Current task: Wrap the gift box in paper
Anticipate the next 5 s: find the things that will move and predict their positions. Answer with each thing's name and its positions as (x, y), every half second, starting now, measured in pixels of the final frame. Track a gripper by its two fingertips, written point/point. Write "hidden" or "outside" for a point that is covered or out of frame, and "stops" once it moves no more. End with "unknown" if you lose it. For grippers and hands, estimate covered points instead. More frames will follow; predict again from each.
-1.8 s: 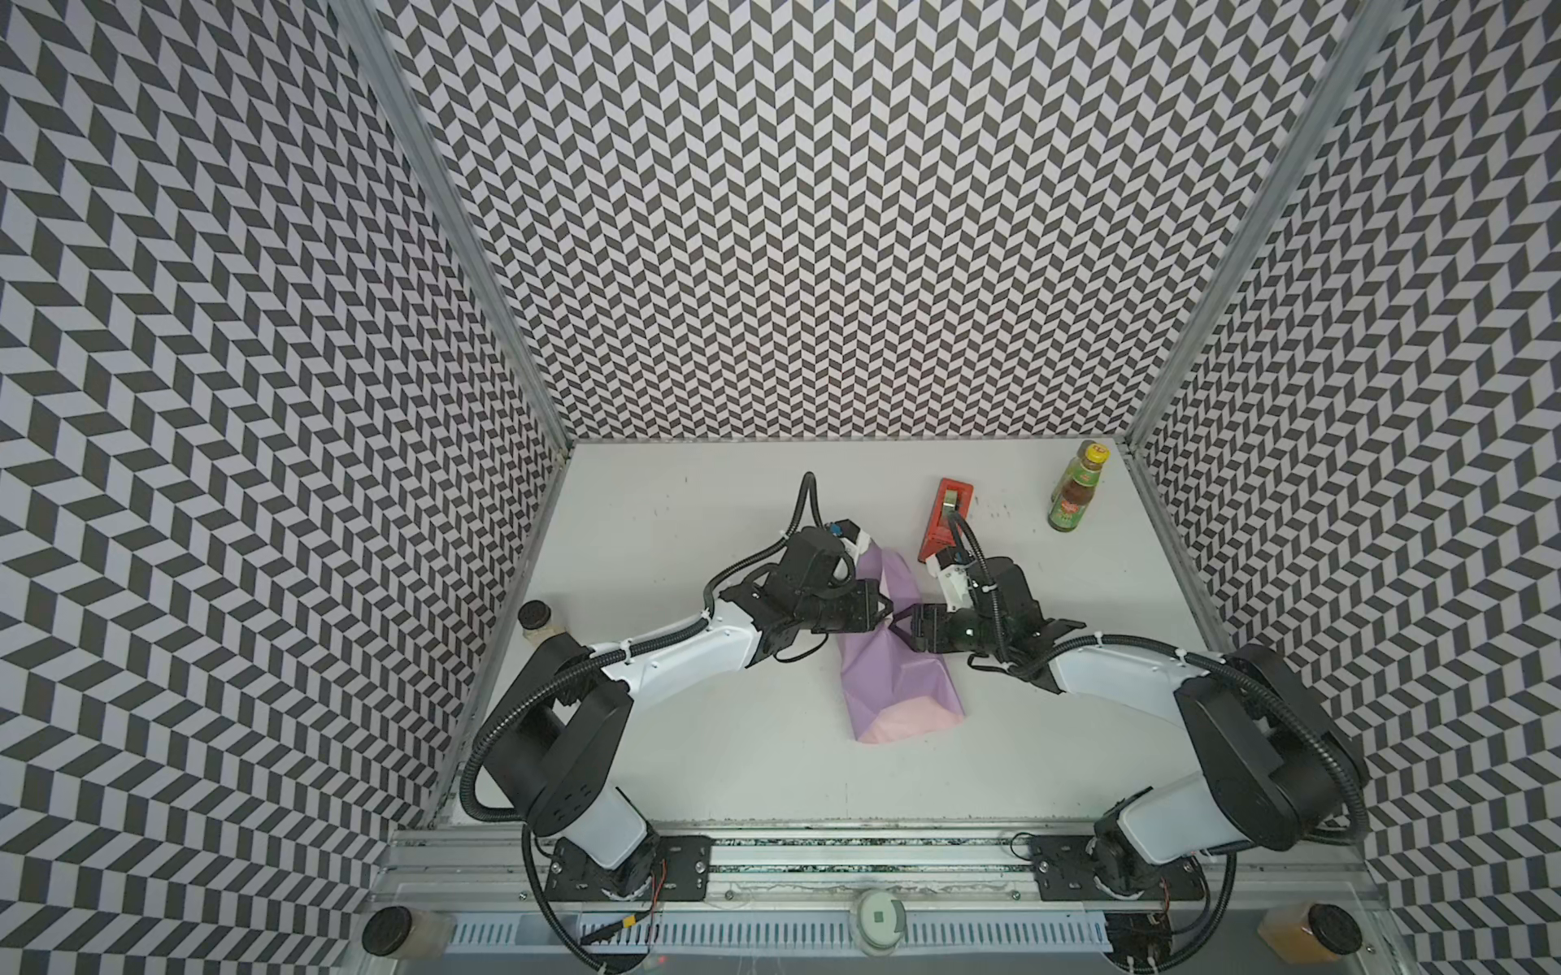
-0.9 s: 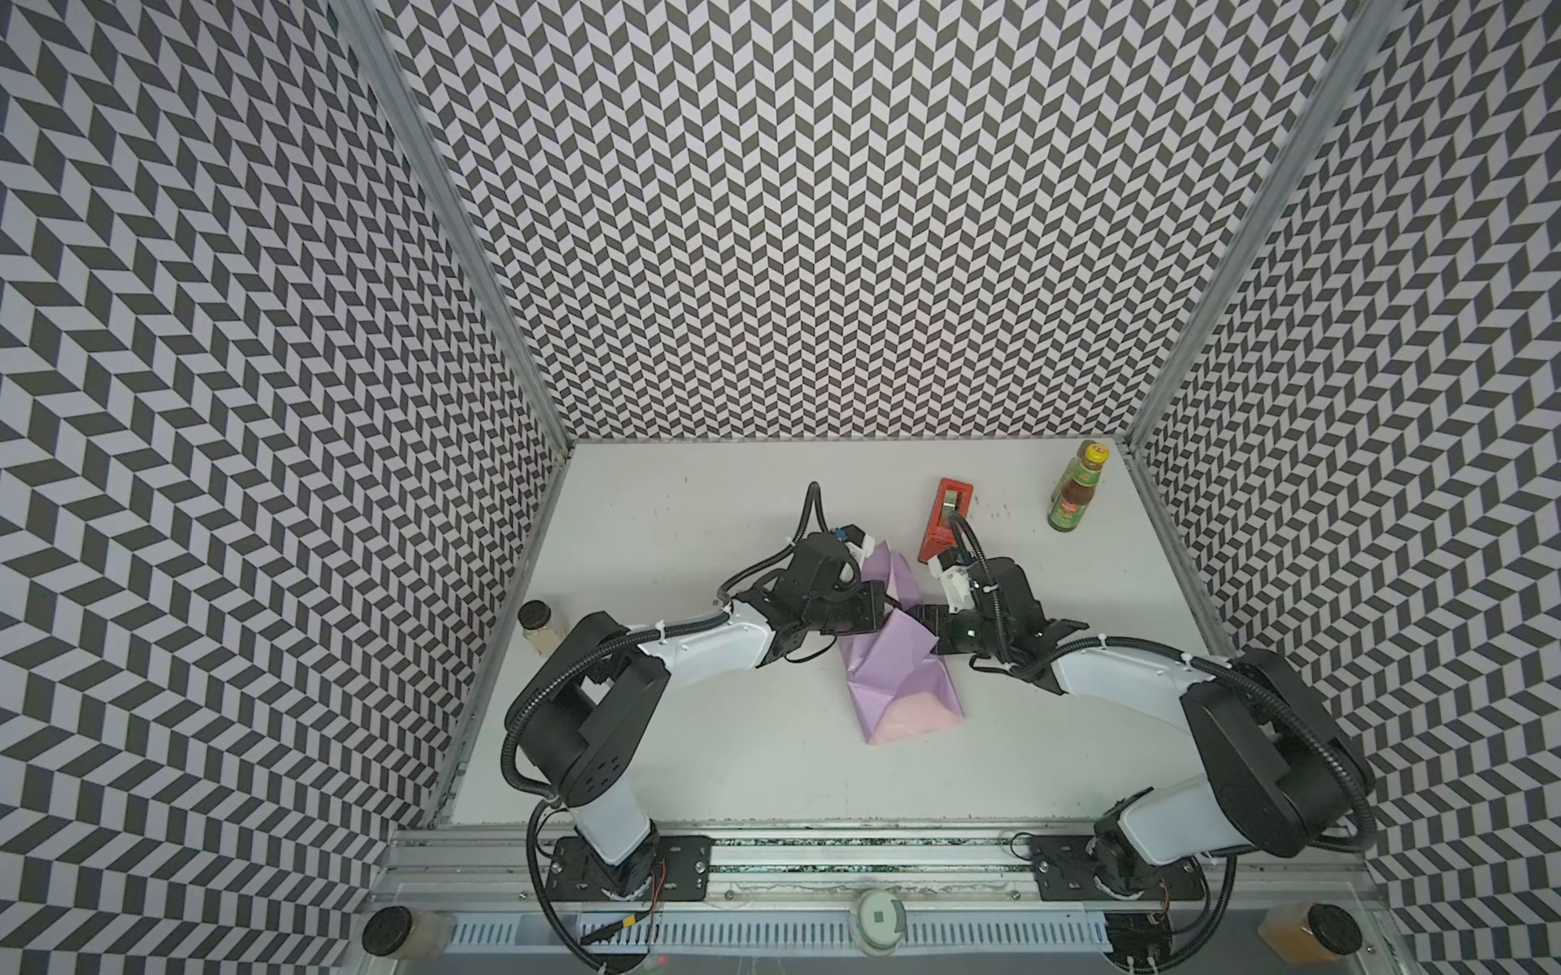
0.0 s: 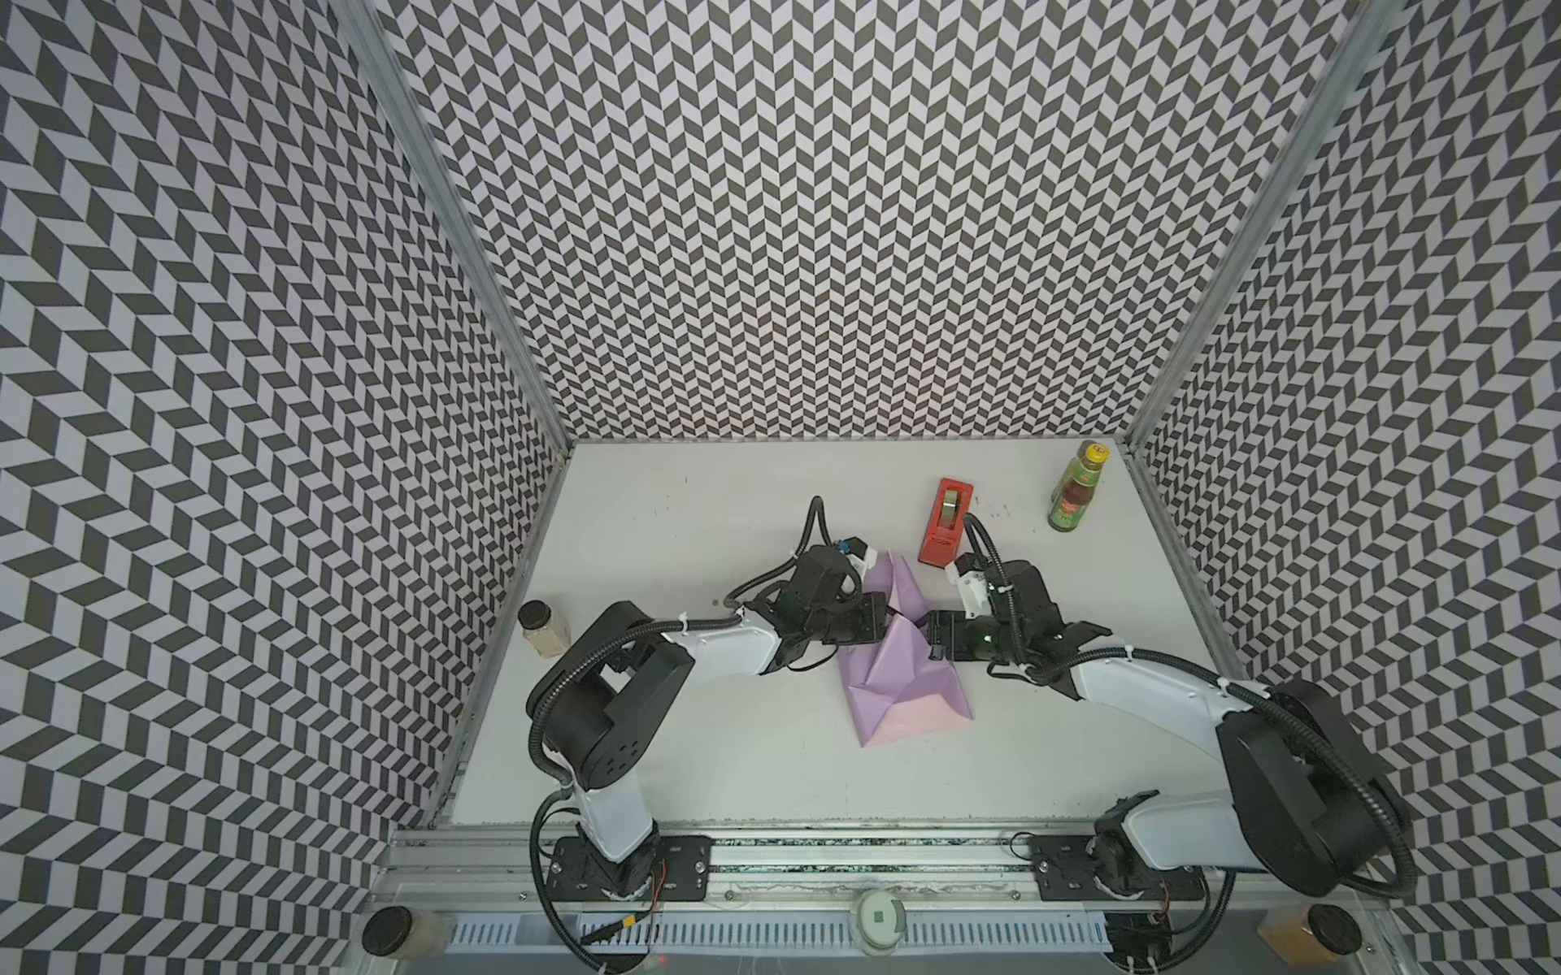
robot's right gripper: (909, 632)/(944, 633) (925, 626)/(961, 628) (918, 631)/(949, 632) (910, 632)/(939, 631) (909, 632)/(939, 631) (934, 622)/(973, 623) (952, 585)/(994, 585) (930, 609)/(974, 603) (922, 638)/(955, 632) (929, 638)/(942, 636) (934, 632)/(945, 631)

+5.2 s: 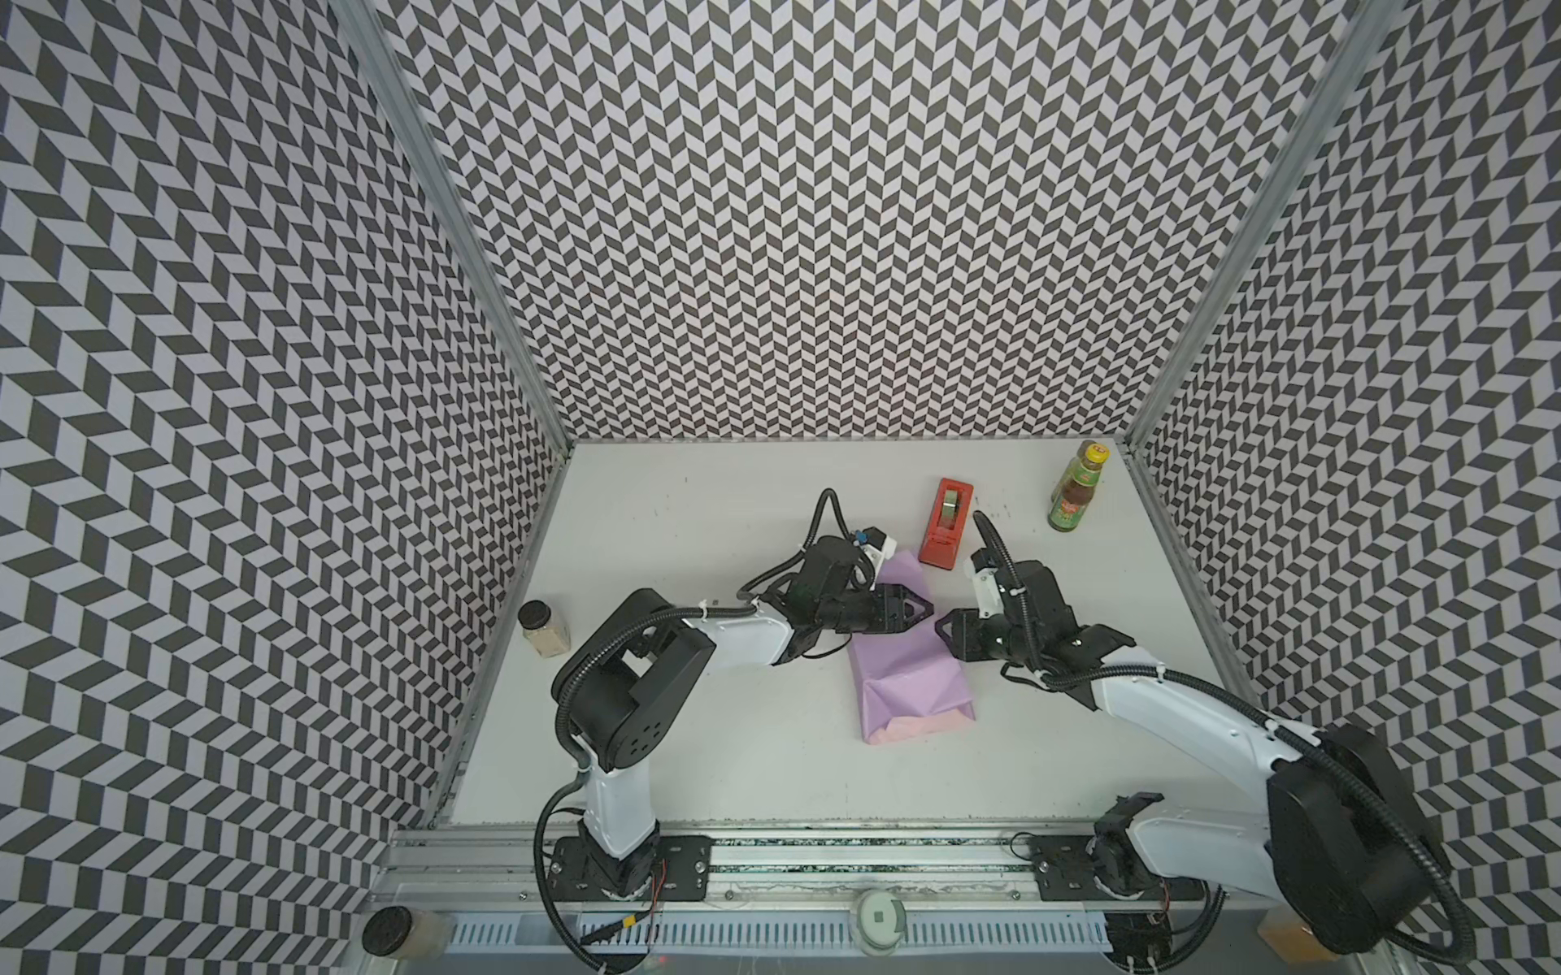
gift box in purple wrapping paper: (910, 651) (910, 651) (910, 651) (907, 651) (906, 649) (903, 645) (889, 641) (872, 635) stops
robot's left gripper: (912, 611)/(932, 609) (912, 610)/(932, 609) (913, 610)/(933, 608) (906, 600)/(930, 596) (840, 625)/(874, 617) (847, 637)/(884, 628) (845, 624)/(880, 620) (827, 612)/(860, 609) stops
robot's right gripper: (937, 626)/(960, 624) (921, 630)/(952, 630) (926, 625)/(943, 625) (925, 625)/(937, 625) (925, 625)/(937, 624) (925, 625)/(936, 625) (920, 626)/(932, 627) (898, 628)/(910, 629) (894, 621)/(908, 623) (927, 578)/(953, 583) (957, 515)/(979, 525)

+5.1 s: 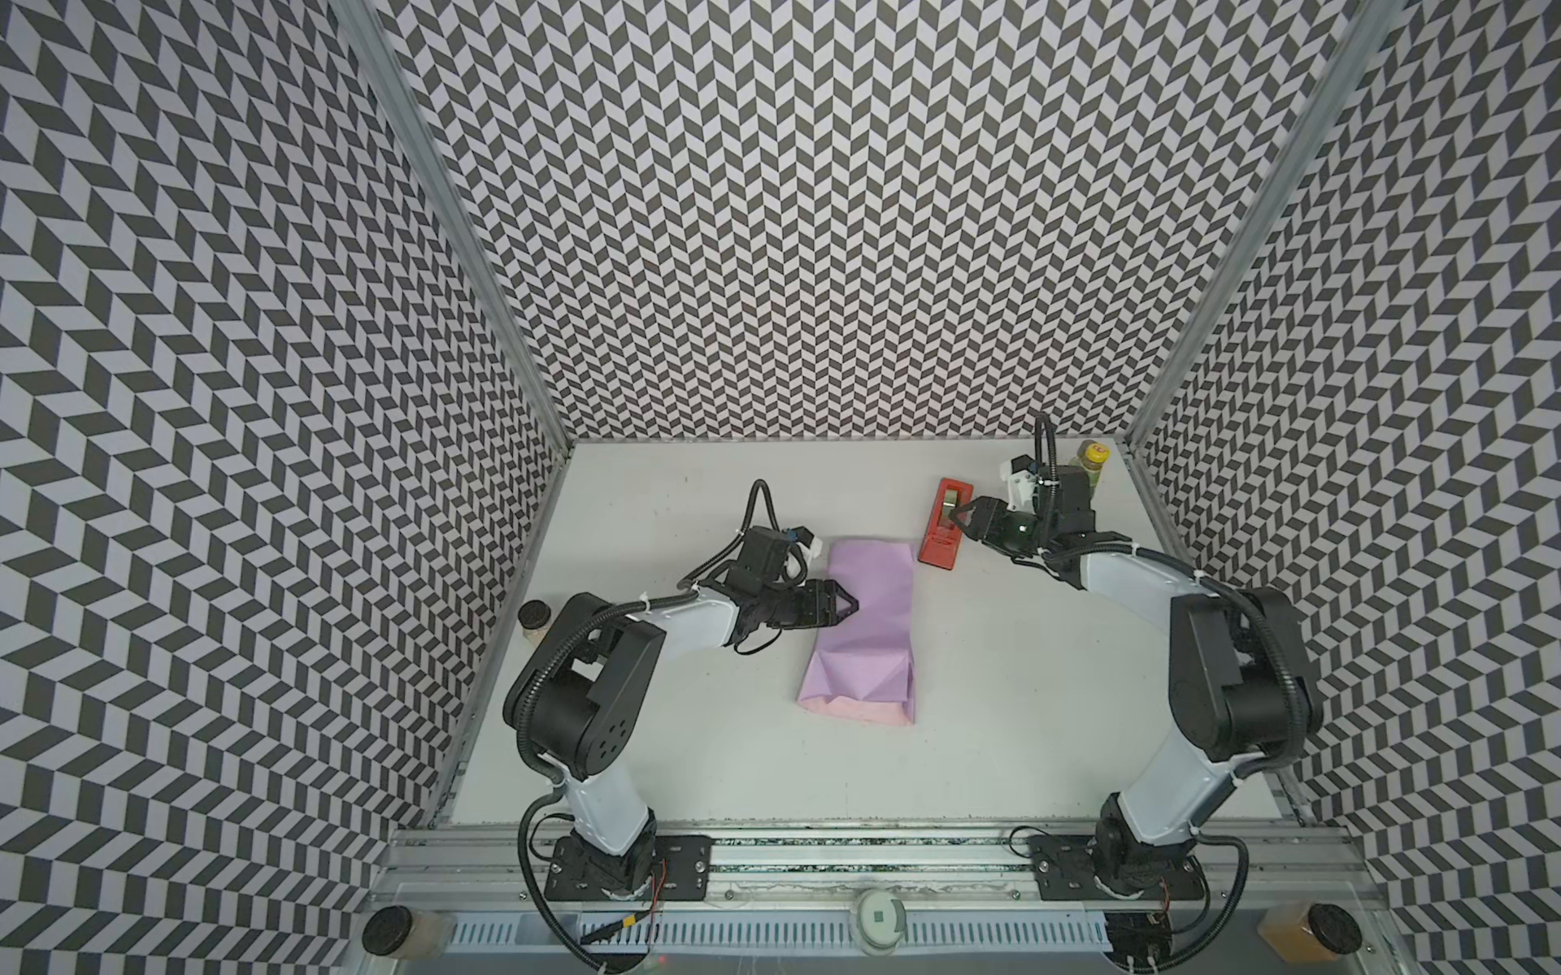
robot's right gripper: (950, 514)/(970, 524) (940, 518)/(956, 528) (933, 518)/(944, 528) (937, 520)/(942, 526) (939, 522)/(940, 524) (939, 520)/(939, 522) (939, 516)/(939, 517) (936, 531)/(937, 533) (932, 545)/(932, 547) (930, 557)/(931, 558) (930, 561)/(931, 563)

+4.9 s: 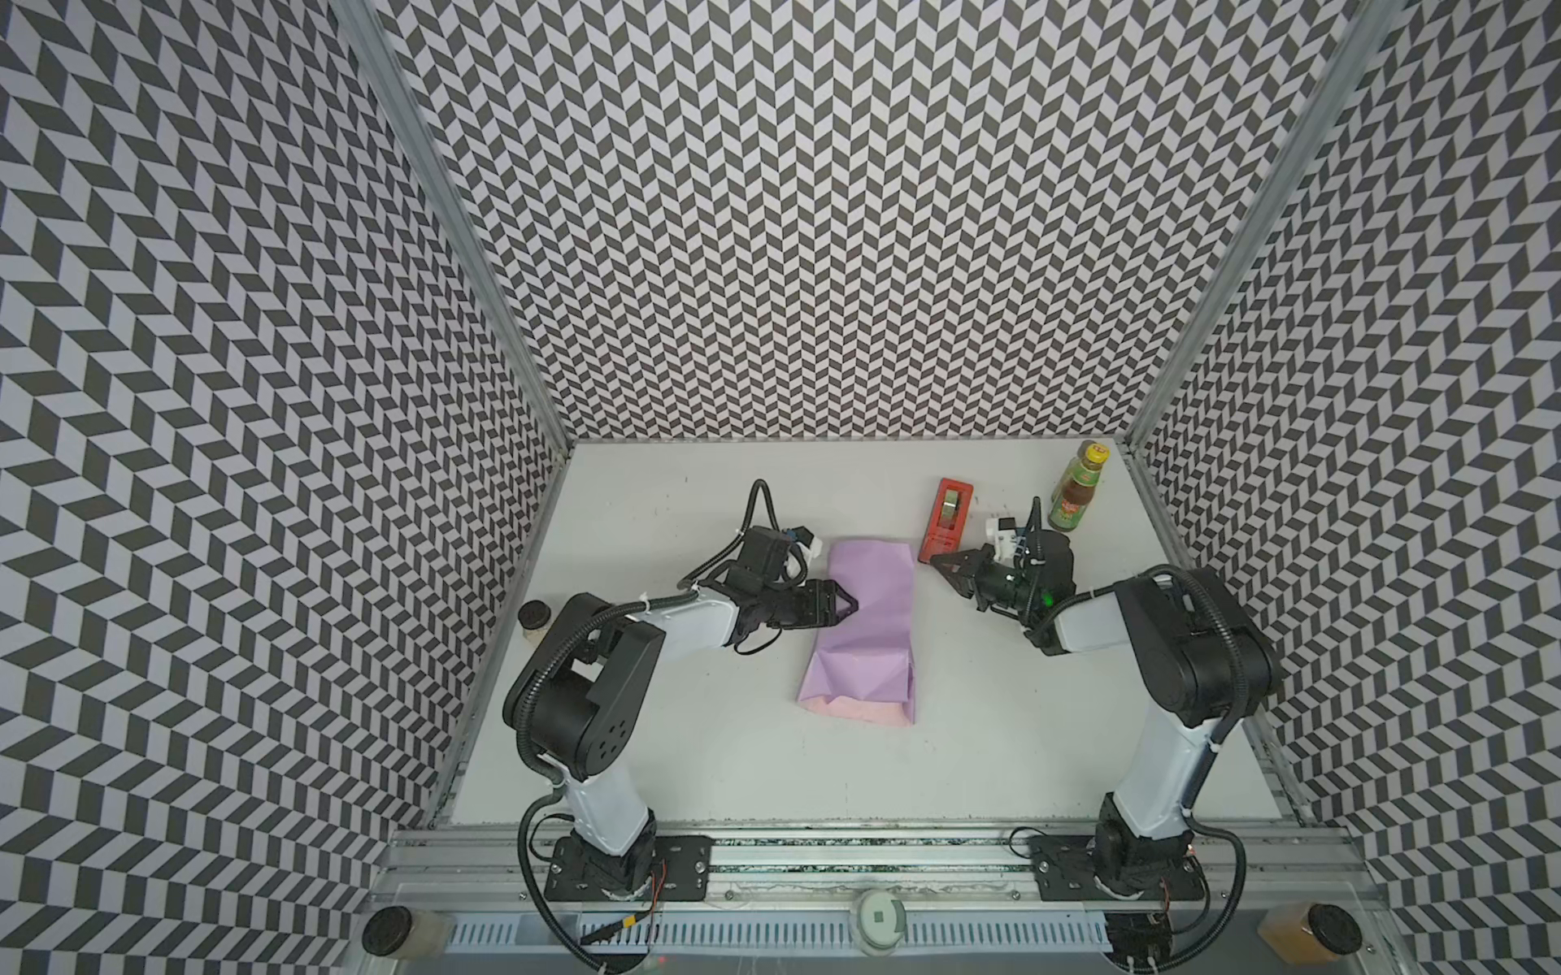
robot's right gripper: (930, 559)/(931, 560) (933, 563)/(933, 564) (934, 559)/(935, 560) (937, 562)/(938, 563) (949, 580)/(950, 582) (942, 592)/(943, 593) (919, 589)/(920, 590) (919, 595)/(920, 596) (910, 595)/(912, 596) stops

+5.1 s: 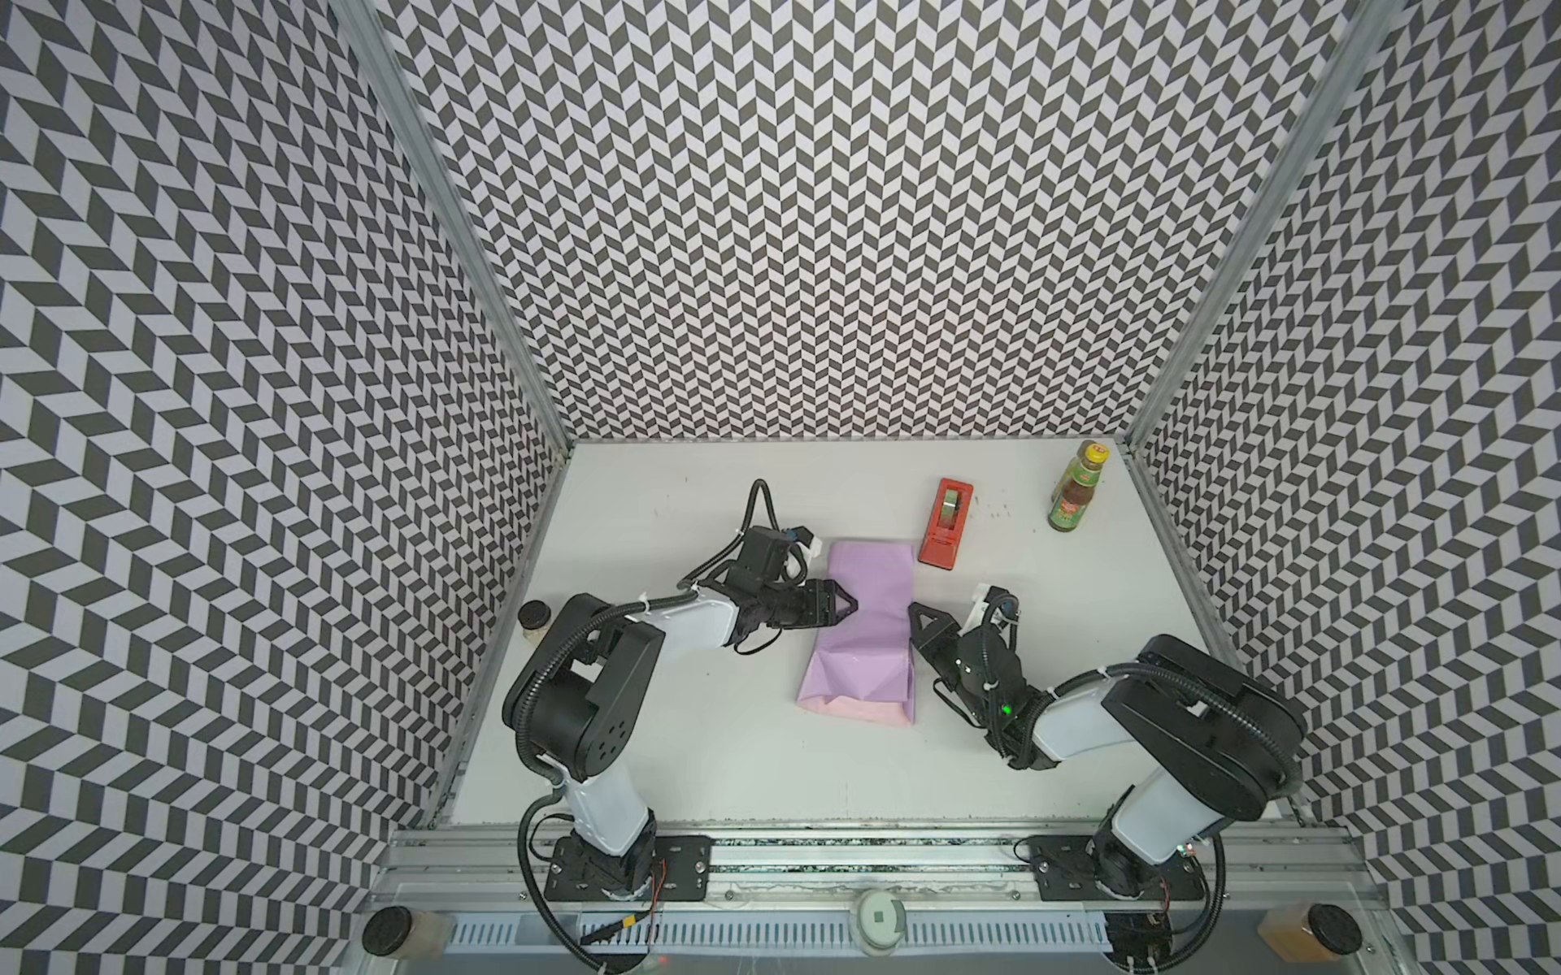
robot's right gripper: (912, 605)/(915, 609) (916, 596)/(927, 609) (911, 608)/(931, 626) (899, 613)/(919, 629) (929, 576)/(959, 587) (897, 588)/(927, 587) (887, 606)/(914, 604) stops

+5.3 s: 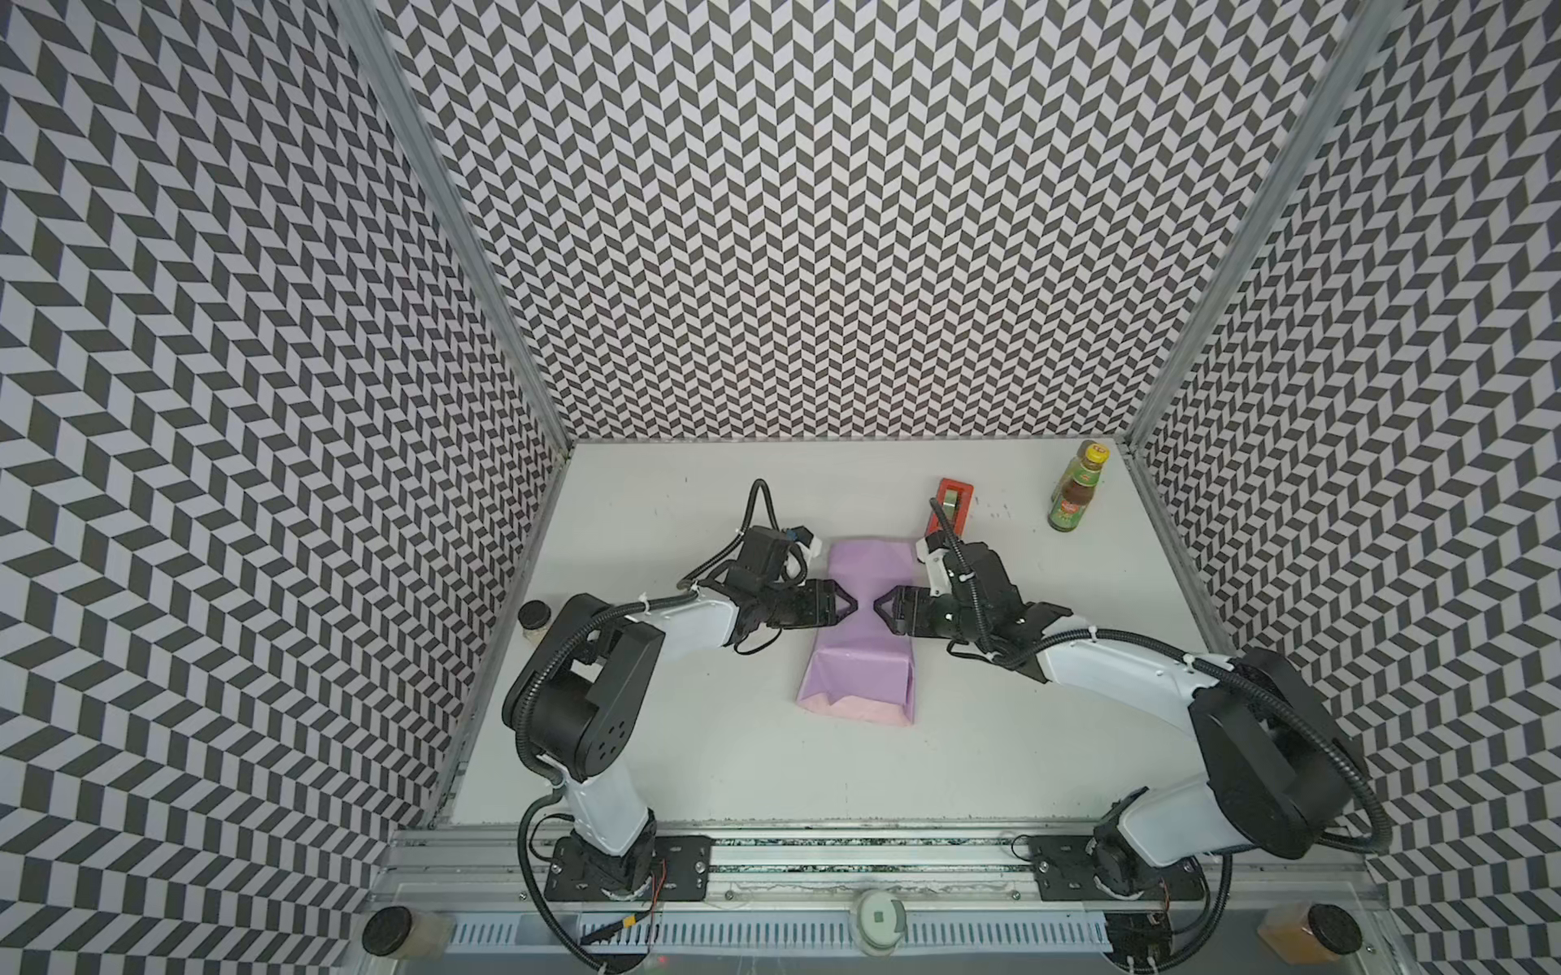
gift box in purple wrapping paper: (863, 631) (863, 631) (863, 631) (863, 631) (863, 631) (859, 628) (849, 612) stops
robot's left gripper: (824, 613)/(853, 609) (824, 613)/(853, 609) (824, 613)/(853, 609) (824, 612)/(853, 609) (815, 613)/(850, 605) (805, 616)/(833, 603) (804, 615)/(832, 601) (800, 604)/(830, 589) (805, 601)/(832, 588) (805, 585)/(835, 572) (761, 555)/(798, 555)
robot's right gripper: (875, 605)/(910, 608) (866, 609)/(906, 610) (861, 612)/(905, 609) (861, 612)/(909, 607) (887, 596)/(928, 599) (868, 610)/(903, 613) (843, 574)/(877, 577) (878, 559)/(909, 559) (874, 572)/(899, 572) (875, 569)/(905, 571) (854, 604)/(888, 563)

